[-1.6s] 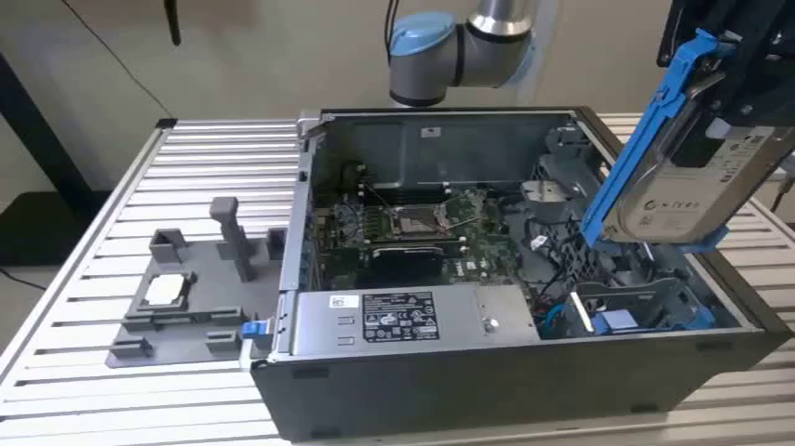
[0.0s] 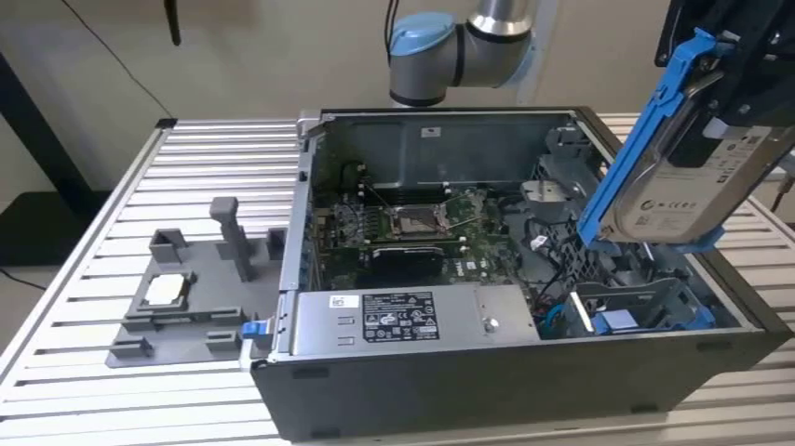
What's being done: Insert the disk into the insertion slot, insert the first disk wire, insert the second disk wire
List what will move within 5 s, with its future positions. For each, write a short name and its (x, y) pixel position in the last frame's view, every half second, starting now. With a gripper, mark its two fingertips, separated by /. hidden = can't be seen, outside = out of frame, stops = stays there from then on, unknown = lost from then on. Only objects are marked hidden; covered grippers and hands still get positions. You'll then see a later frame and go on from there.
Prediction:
hard disk in blue caddy: (706, 152) (706, 155) (706, 160) (706, 166) (706, 172) (706, 178) (705, 182) (704, 183) (700, 192) (696, 202) (691, 211)
gripper: (664, 143)/(683, 162) (663, 145)/(682, 164) (665, 150)/(683, 169) (664, 156)/(682, 175) (665, 162)/(683, 181) (665, 168)/(683, 187) (664, 171)/(683, 190) (664, 172)/(682, 191) (660, 179)/(677, 198) (655, 187)/(672, 207) (653, 196)/(669, 216)

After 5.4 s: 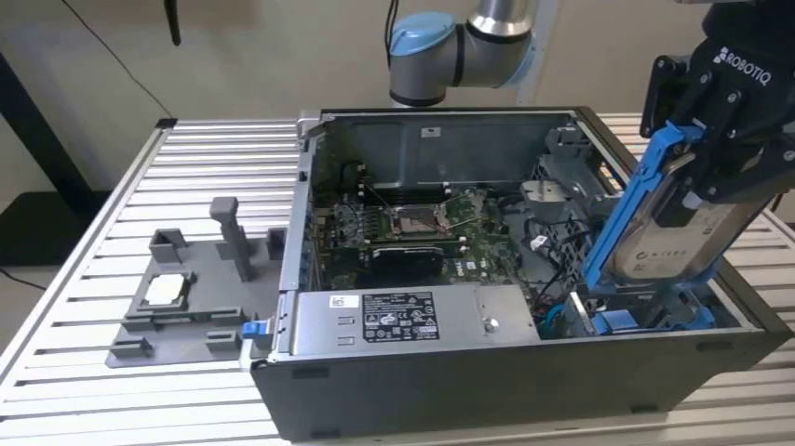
hard disk in blue caddy: (688, 217) (686, 225) (683, 232) (679, 239) (677, 245) (674, 251) (671, 257) (667, 263) (662, 270) (656, 278) (651, 286)
gripper: (652, 202)/(668, 222) (651, 209)/(667, 229) (649, 216)/(665, 236) (647, 221)/(662, 241) (647, 225)/(662, 245) (645, 230)/(659, 250) (641, 236)/(655, 256) (637, 243)/(650, 263) (632, 250)/(645, 270) (627, 256)/(640, 276) (623, 263)/(636, 283)

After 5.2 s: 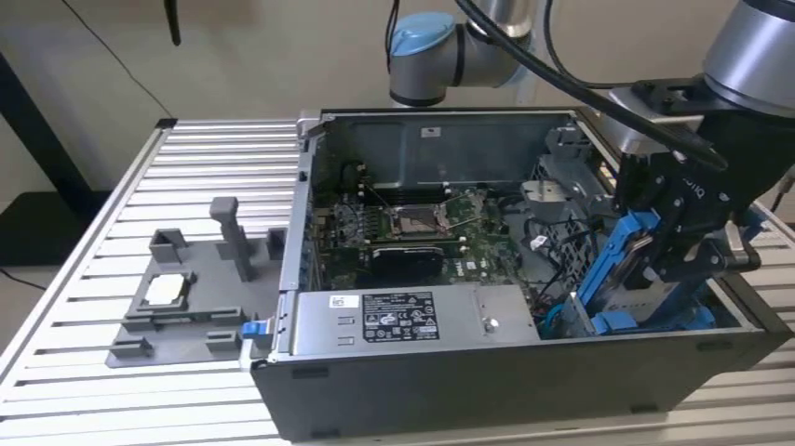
hard disk in blue caddy: (648, 289) (647, 292) (631, 313) (604, 348) stops
gripper: (622, 265)/(634, 285) (620, 267)/(632, 287) (619, 266)/(633, 289) (620, 260)/(637, 287) (627, 248)/(645, 276) (633, 241)/(652, 268) (645, 237)/(663, 263) (649, 229)/(669, 255) (644, 218)/(663, 242) (644, 218)/(664, 242) (651, 216)/(673, 240)

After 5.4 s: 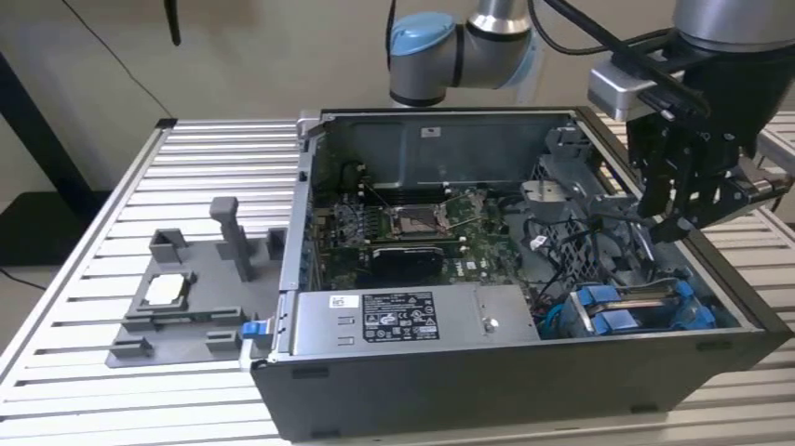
gripper: (649, 215)/(671, 238) (647, 217)/(668, 239) (648, 219)/(670, 241) (647, 221)/(669, 243) (650, 223)/(665, 239) (654, 228)/(660, 234) (653, 228)/(660, 235) (650, 234)/(657, 241) (653, 245)/(659, 252) (651, 253)/(657, 260) (651, 258)/(657, 265)

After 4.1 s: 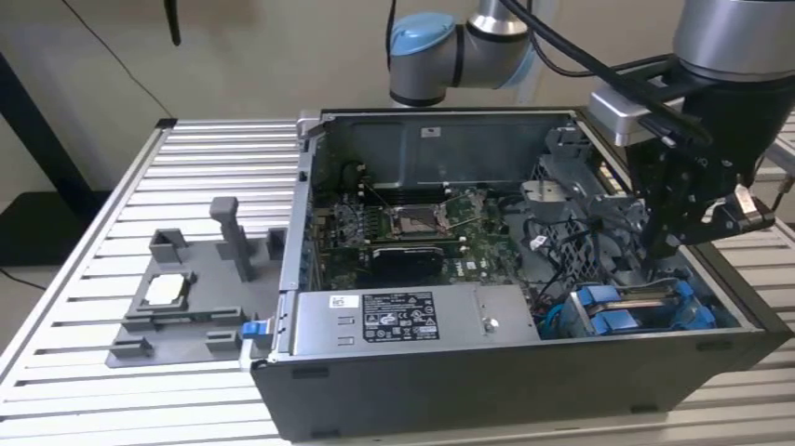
gripper: (653, 247)/(659, 254) (650, 254)/(656, 261) (652, 259)/(658, 266) (651, 262)/(657, 269) (652, 263)/(658, 270) (653, 263)/(659, 271) (654, 266)/(660, 273) (655, 267)/(660, 275) stops

